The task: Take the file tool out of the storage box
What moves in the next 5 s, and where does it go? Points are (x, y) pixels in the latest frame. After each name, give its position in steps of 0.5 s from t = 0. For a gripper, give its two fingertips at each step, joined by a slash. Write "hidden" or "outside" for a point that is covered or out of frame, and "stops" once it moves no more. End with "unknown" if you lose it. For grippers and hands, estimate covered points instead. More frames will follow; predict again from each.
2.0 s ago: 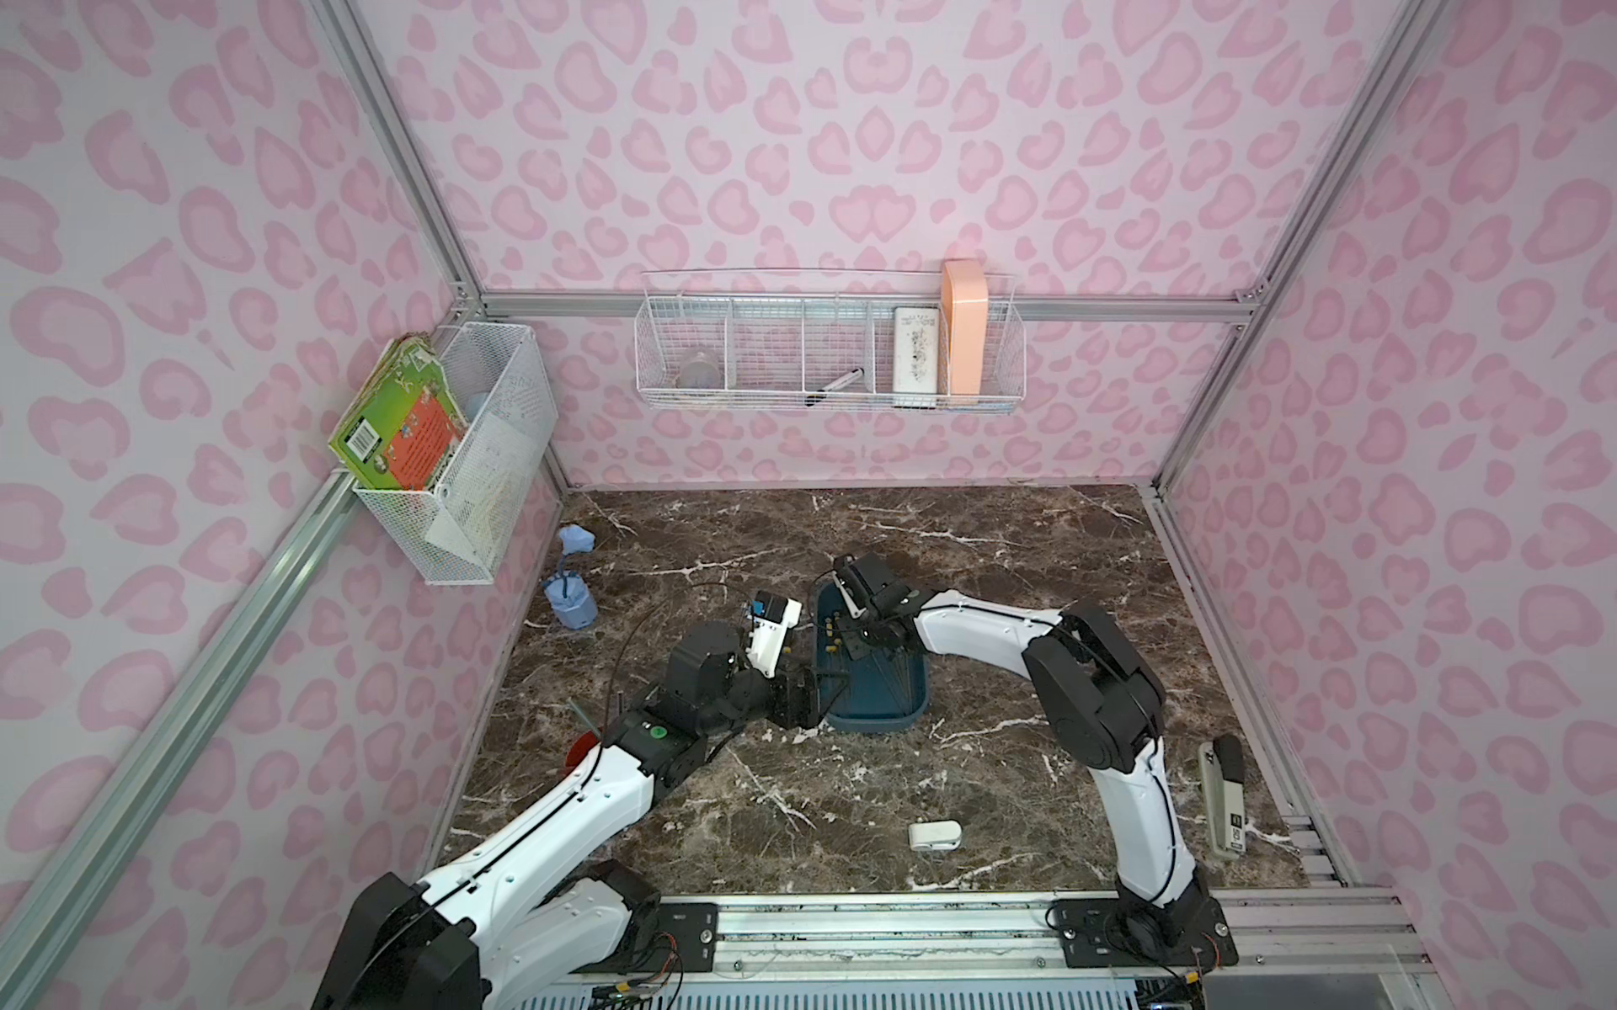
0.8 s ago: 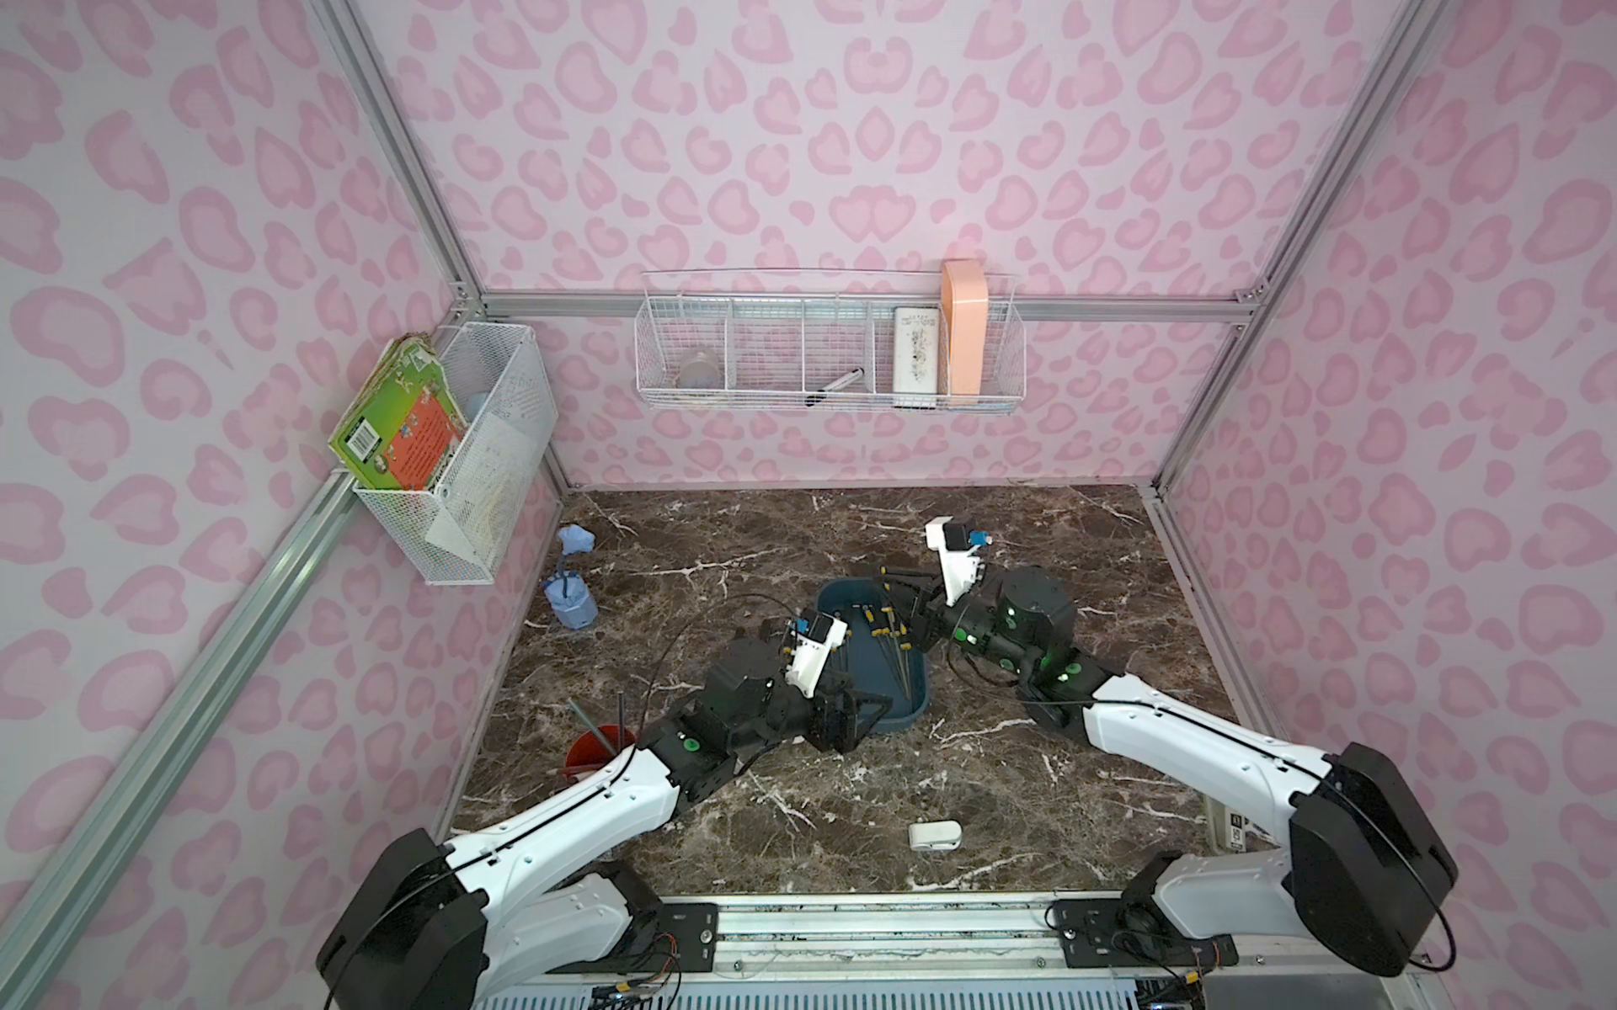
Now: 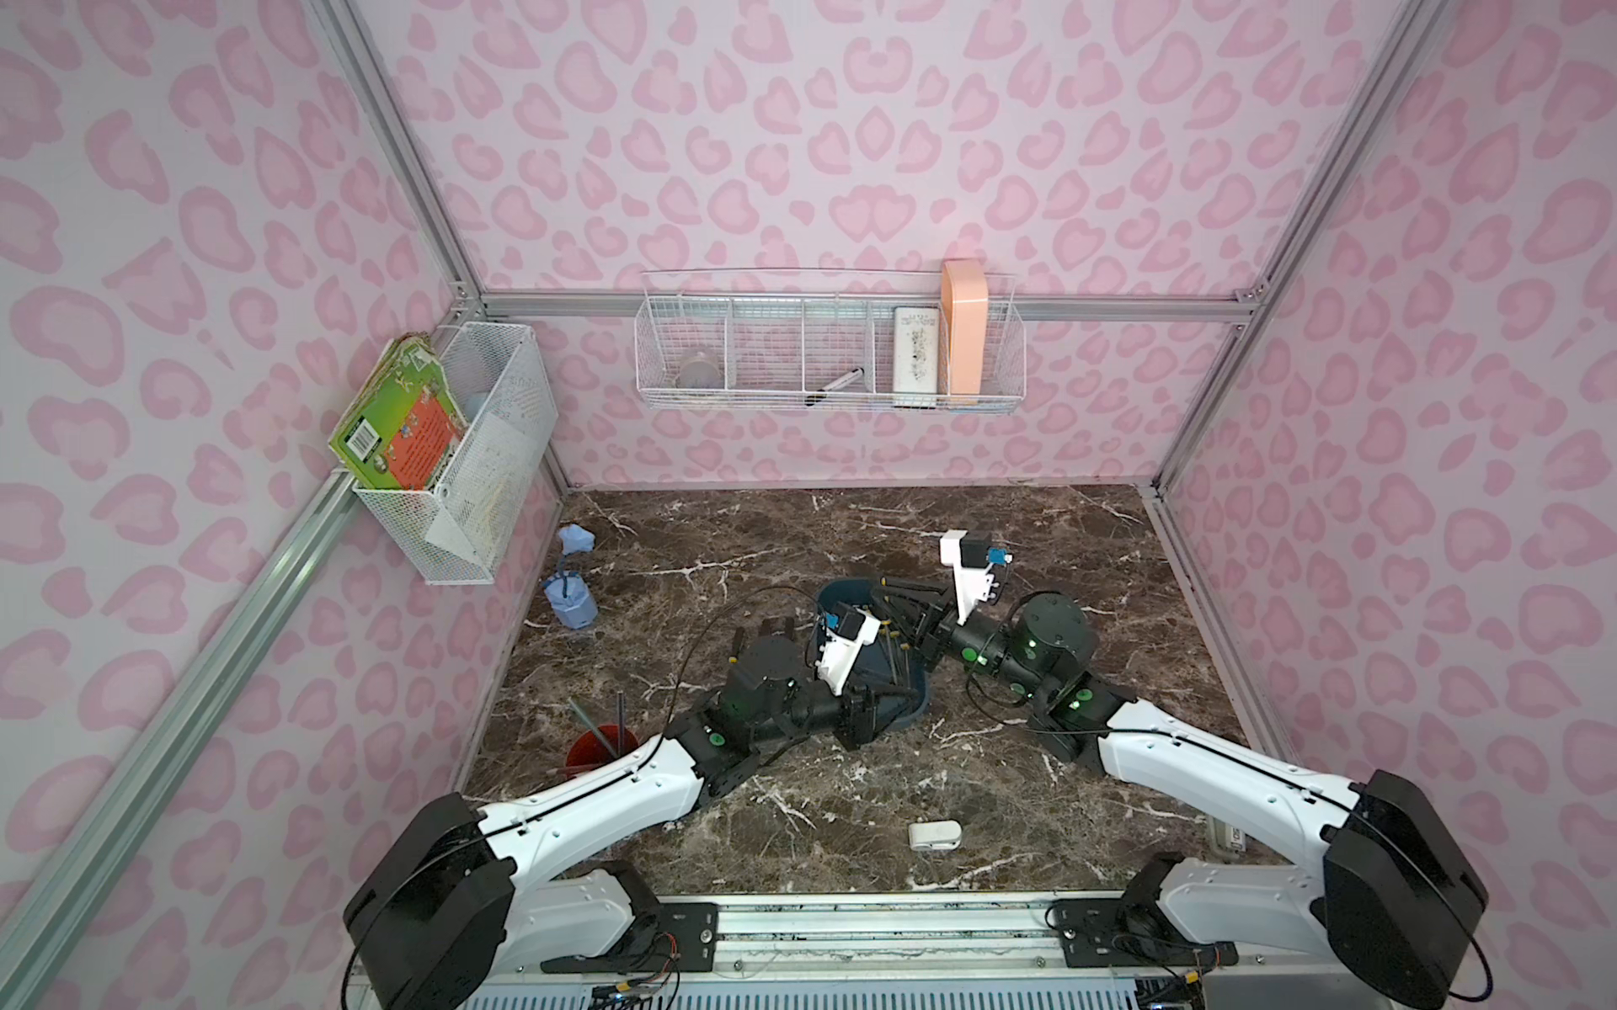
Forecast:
file with yellow-black handle: (889, 641) (889, 643) (854, 637) (814, 629) hidden hidden hidden hidden hidden hidden hidden
robot's left gripper: (903, 685)/(917, 698) (906, 693)/(906, 693) (887, 684)/(889, 685) (751, 693)/(754, 693) (702, 703)/(704, 704) (692, 717)/(695, 718) (689, 725)/(691, 725) (687, 724)/(694, 725) (688, 725)/(696, 727) (687, 721)/(706, 725) (704, 701)/(730, 705)
robot's right gripper: (874, 590)/(877, 586) (877, 591)/(880, 588) (887, 603)/(901, 590) (920, 595)/(936, 583) (919, 609)/(935, 596) (913, 613)/(930, 600) (912, 614)/(928, 601) (910, 615)/(926, 602) (909, 616)/(925, 603) (908, 617)/(923, 604) (883, 615)/(902, 605)

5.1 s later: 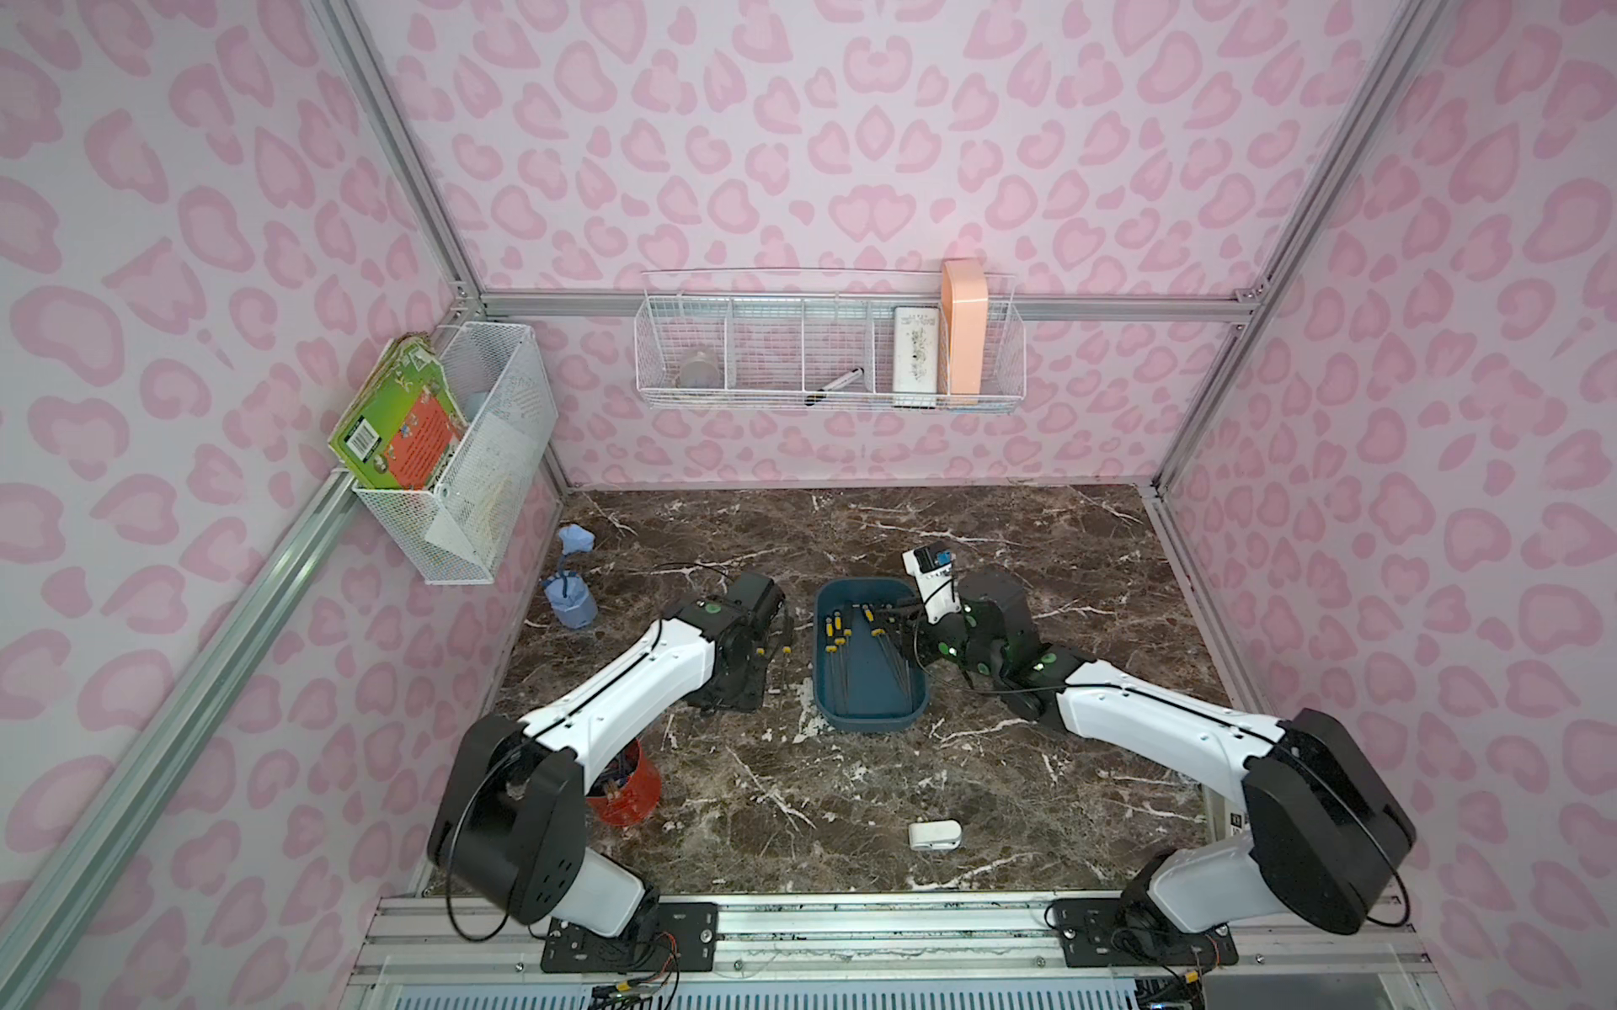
file with yellow-black handle: (846, 654) (846, 654) (846, 654) (846, 654) (846, 654) (849, 645) (864, 629) (882, 624) (880, 633) stops
robot's left gripper: (713, 696)/(743, 700) (765, 663)/(814, 667) (783, 661)/(827, 666) (784, 662)/(828, 667) (786, 662)/(829, 668) (790, 666)/(833, 673) (788, 666)/(830, 677) (838, 675)/(868, 696) (865, 679)/(888, 704) (878, 689)/(890, 704) (886, 701)/(887, 702)
robot's right gripper: (876, 615)/(895, 607) (847, 625)/(864, 618) (841, 632)/(856, 627) (843, 626)/(852, 622) (845, 628)/(852, 626) (838, 616)/(842, 615) (837, 597)/(840, 596) (869, 596)/(872, 594) (873, 611)/(874, 608) stops

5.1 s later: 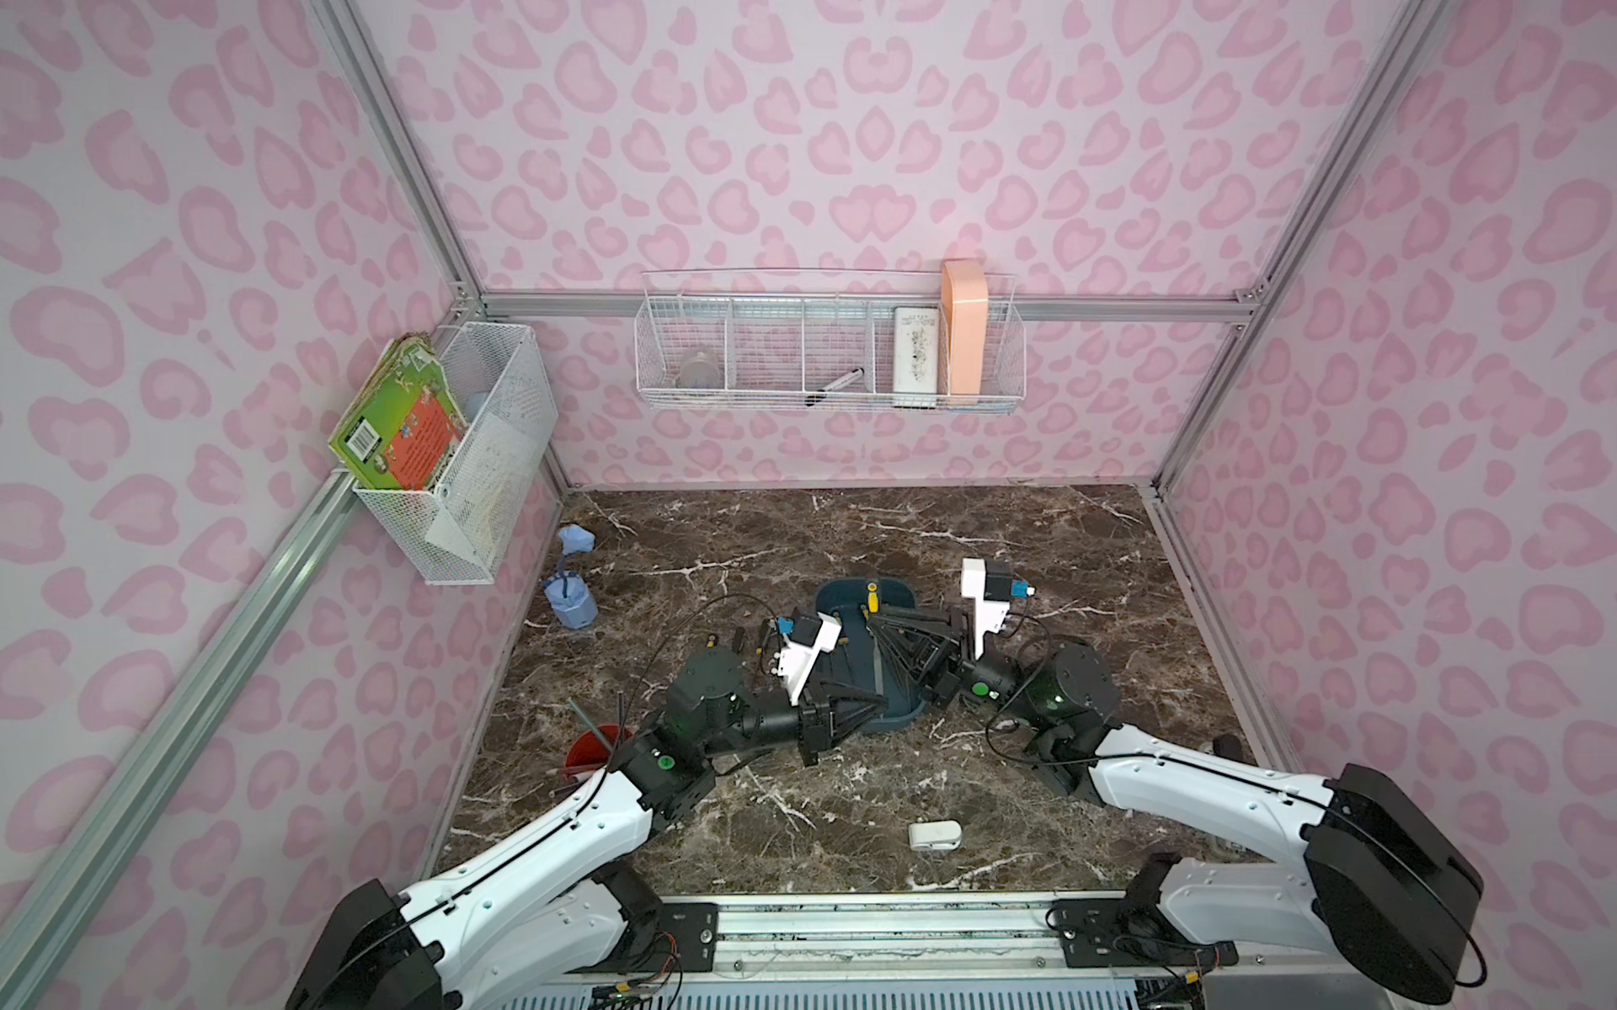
file with yellow-black handle: (877, 641) (867, 626) (768, 606) hidden hidden hidden hidden hidden hidden (664, 662) hidden
robot's left gripper: (884, 700)/(886, 703) (875, 695)/(876, 696) (759, 670)/(761, 671) (670, 697)/(672, 697) (662, 711)/(664, 712) (664, 712)/(666, 712) (663, 716)/(665, 717) (662, 718)/(669, 720) (673, 699)/(690, 702) (786, 648)/(822, 651) (872, 612)/(888, 613)
robot's right gripper: (872, 617)/(872, 614) (874, 635)/(879, 612) (904, 604)/(920, 588) (921, 613)/(938, 598) (925, 617)/(941, 602) (925, 618)/(941, 602) (925, 618)/(941, 602) (930, 618)/(946, 602) (926, 620)/(943, 605) (926, 613)/(946, 602) (950, 619)/(972, 610)

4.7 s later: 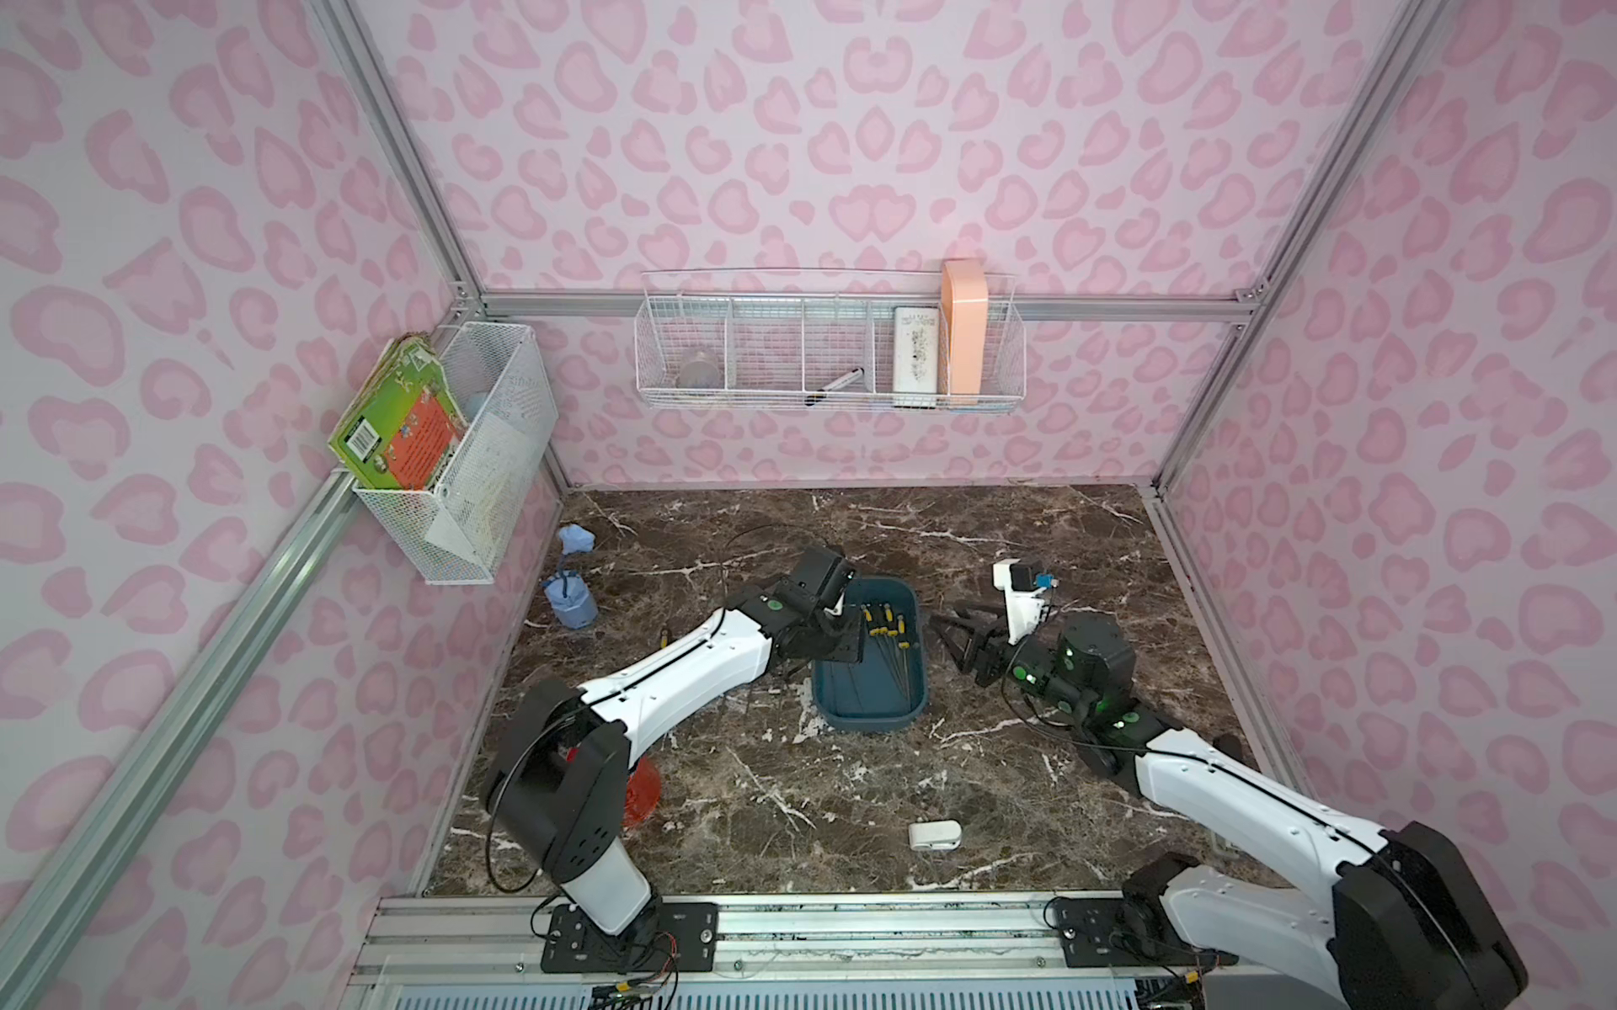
file with yellow-black handle: (892, 641) (892, 641) (892, 641) (892, 641) (891, 642) (887, 646) (887, 627) (889, 609) stops
robot's left gripper: (830, 636)/(863, 639) (861, 615)/(876, 616) (856, 620)/(868, 621) (856, 620)/(869, 621) (858, 621)/(873, 622) (862, 623)/(867, 623) (875, 596)/(882, 597) (895, 572)/(901, 574) stops
robot's right gripper: (933, 617)/(954, 607) (952, 624)/(973, 614) (949, 623)/(971, 613) (947, 624)/(969, 614) (942, 626)/(963, 616) (941, 626)/(963, 616) (945, 626)/(967, 616) (949, 635)/(969, 623) (896, 671)/(907, 657) (870, 670)/(875, 662) (872, 665)/(872, 665)

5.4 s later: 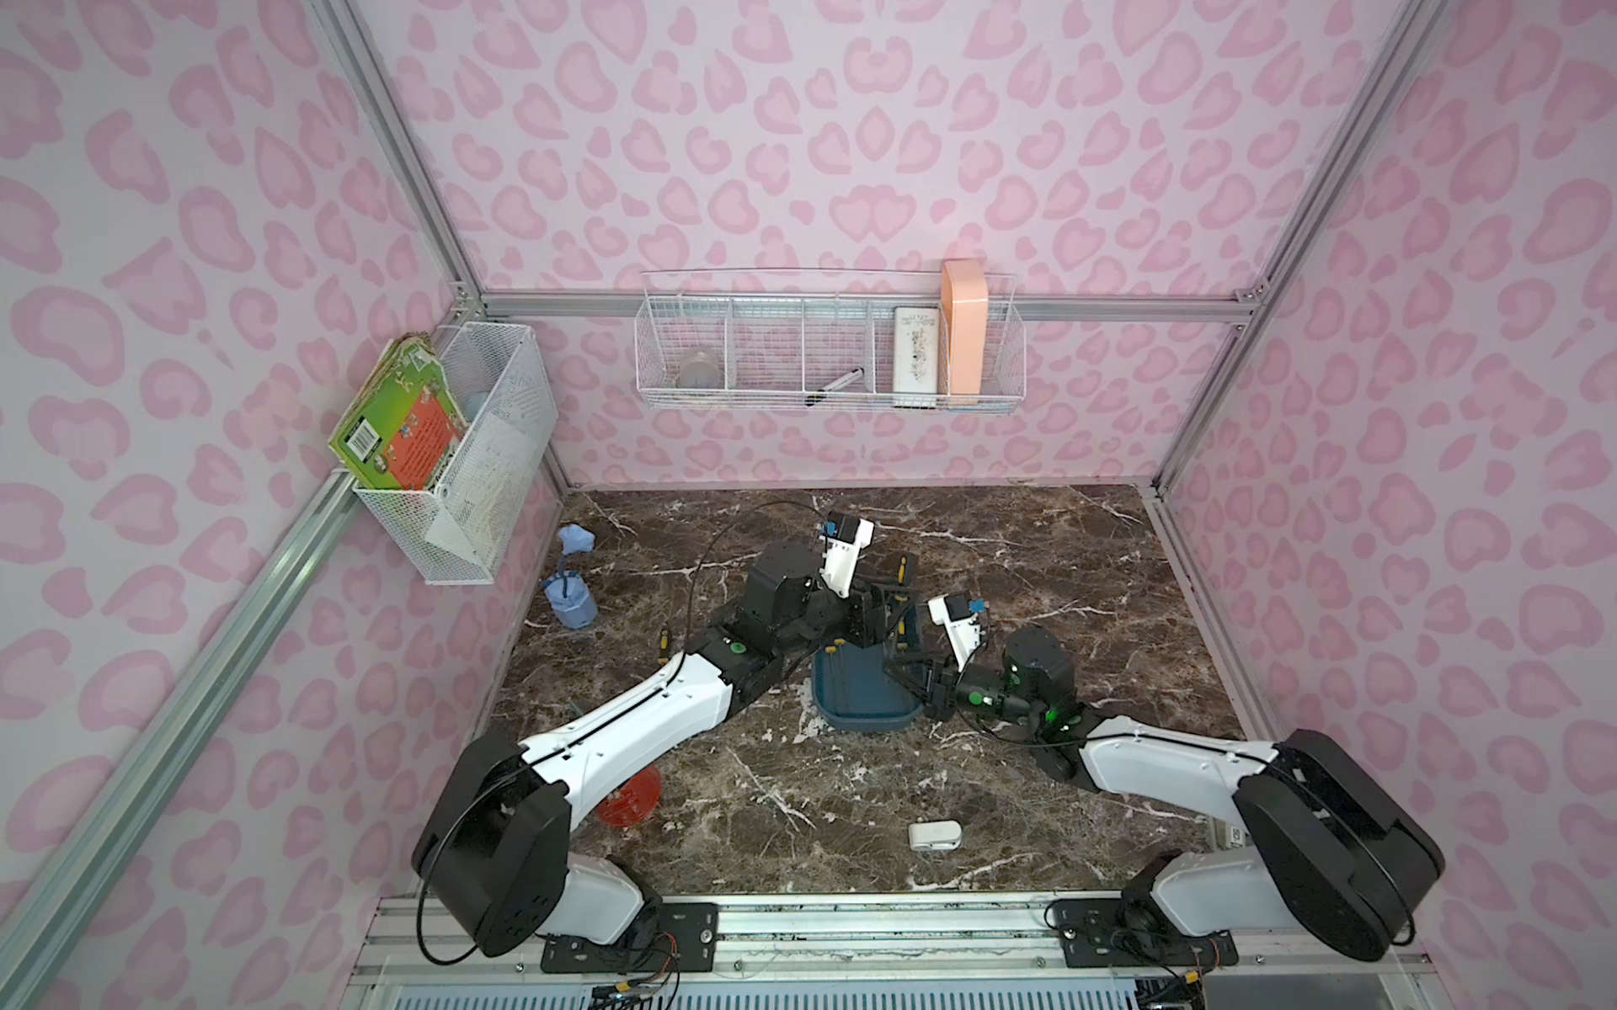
file with yellow-black handle: (900, 611) (983, 634) (968, 654) stops
robot's left gripper: (887, 584)/(915, 595) (862, 606)/(892, 616) (862, 624)/(891, 633) (865, 636)/(894, 645) (869, 645)/(897, 656) (867, 651)/(895, 661) (868, 651)/(897, 660) (863, 651)/(887, 657) (864, 631)/(887, 636) (865, 617)/(883, 620) (865, 618)/(882, 621)
robot's right gripper: (885, 665)/(885, 664) (973, 673)/(973, 673) (970, 705)/(970, 705) (954, 710)/(955, 710) (956, 713)/(956, 713) (954, 712)/(958, 712) (962, 700)/(969, 699) (964, 665)/(972, 664) stops

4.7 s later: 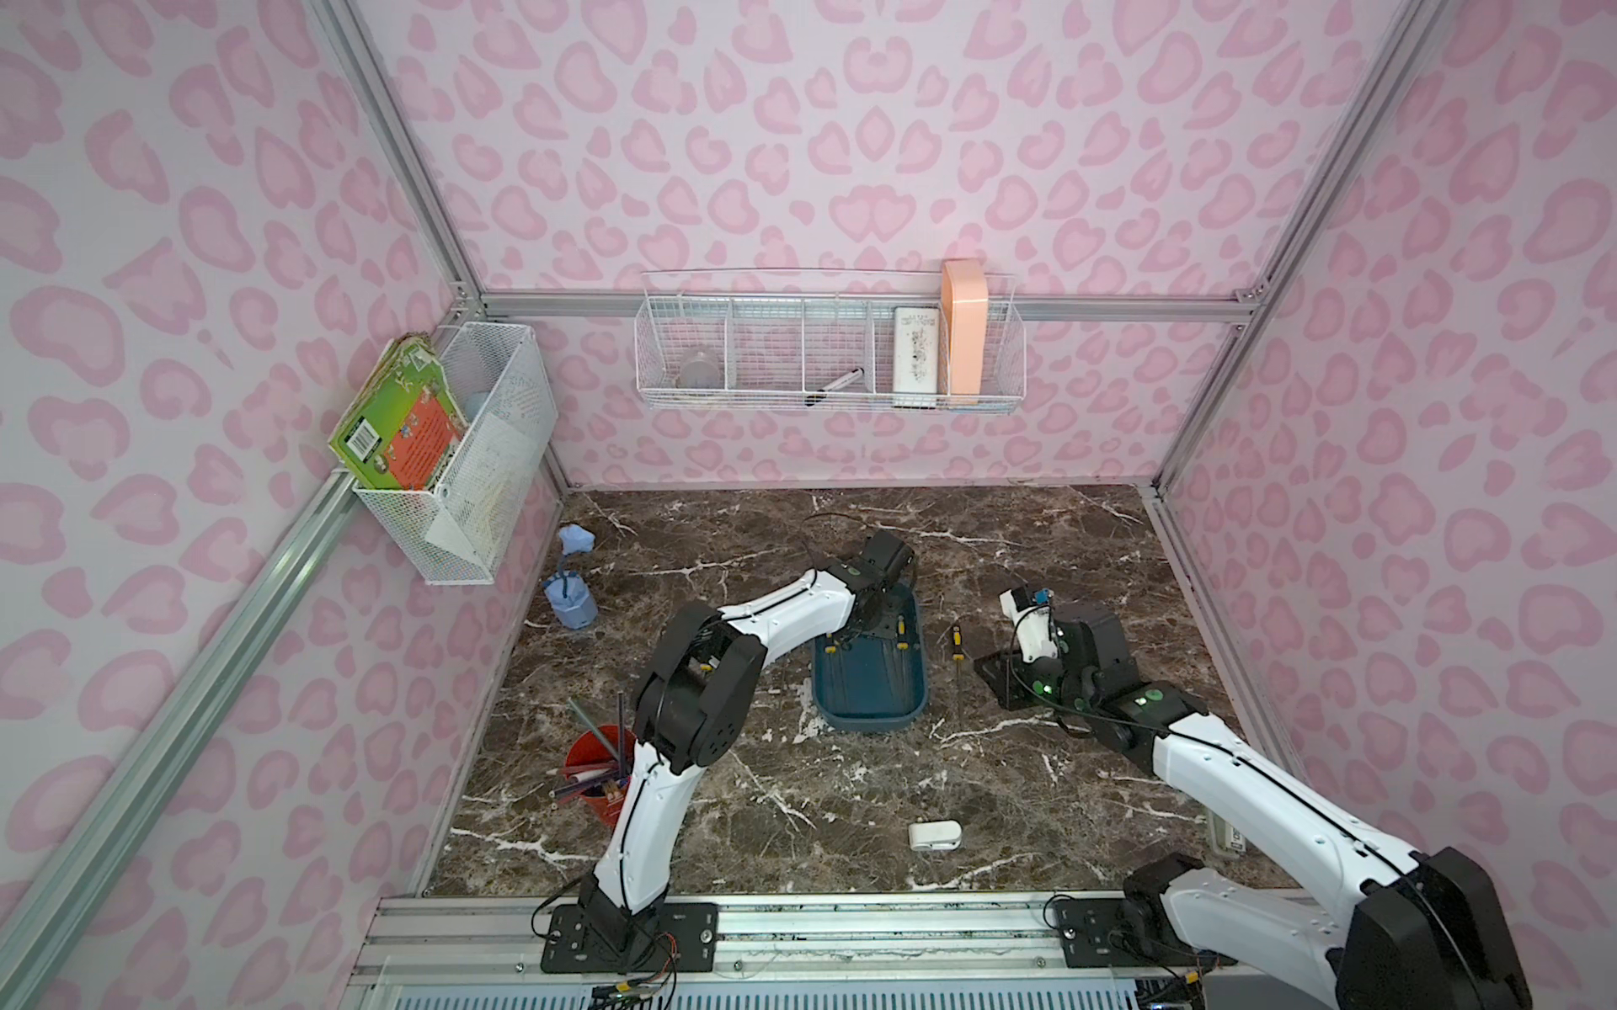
file with yellow-black handle: (879, 641) (879, 641) (874, 644) (868, 643) (866, 628) (874, 627) (873, 629) (872, 627) (884, 620) (966, 645) (987, 662)
robot's left gripper: (863, 619)/(878, 622) (864, 617)/(884, 620) (866, 620)/(882, 623) (872, 617)/(879, 618) (864, 584)/(873, 585) (878, 589)/(886, 592) (876, 591)/(884, 594) (872, 586)/(880, 589) (850, 588)/(893, 601) (832, 609)/(893, 625) (839, 620)/(896, 636)
robot's right gripper: (974, 665)/(983, 663) (973, 666)/(982, 664) (972, 666)/(981, 664) (973, 666)/(982, 664) (974, 659)/(982, 656) (917, 677)/(926, 669) (860, 688)/(868, 681) (850, 688)/(853, 686) (864, 684)/(864, 684) (976, 695)/(976, 695) (982, 721)/(982, 721)

